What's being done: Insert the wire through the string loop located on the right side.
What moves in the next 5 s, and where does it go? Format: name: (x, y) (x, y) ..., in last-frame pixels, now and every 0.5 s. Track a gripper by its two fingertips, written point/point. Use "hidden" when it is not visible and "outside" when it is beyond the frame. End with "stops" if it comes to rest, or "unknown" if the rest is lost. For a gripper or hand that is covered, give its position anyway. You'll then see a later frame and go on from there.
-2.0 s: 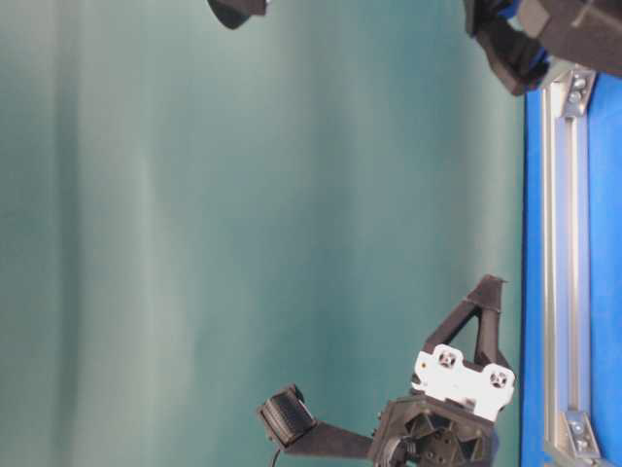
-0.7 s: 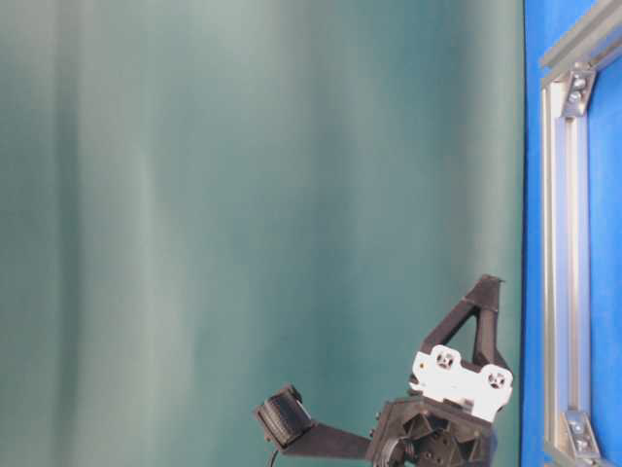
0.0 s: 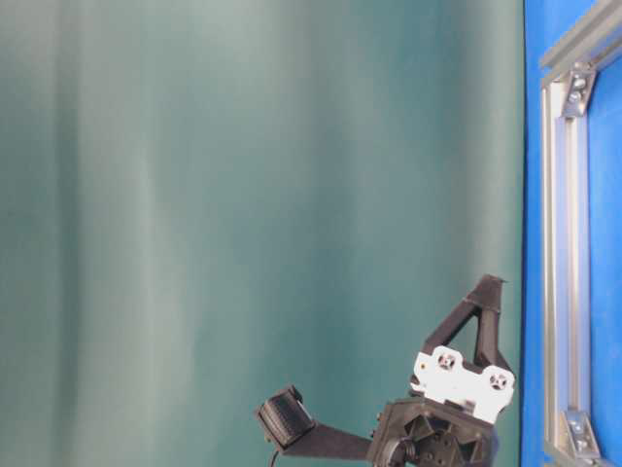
left gripper: (496, 276)/(494, 277) (496, 276)/(494, 277) (496, 276)/(494, 277) (496, 276)/(494, 277) (496, 276)/(494, 277) (496, 276)/(494, 277) (518, 275)/(516, 276) (542, 273)/(539, 274) outside outside outside

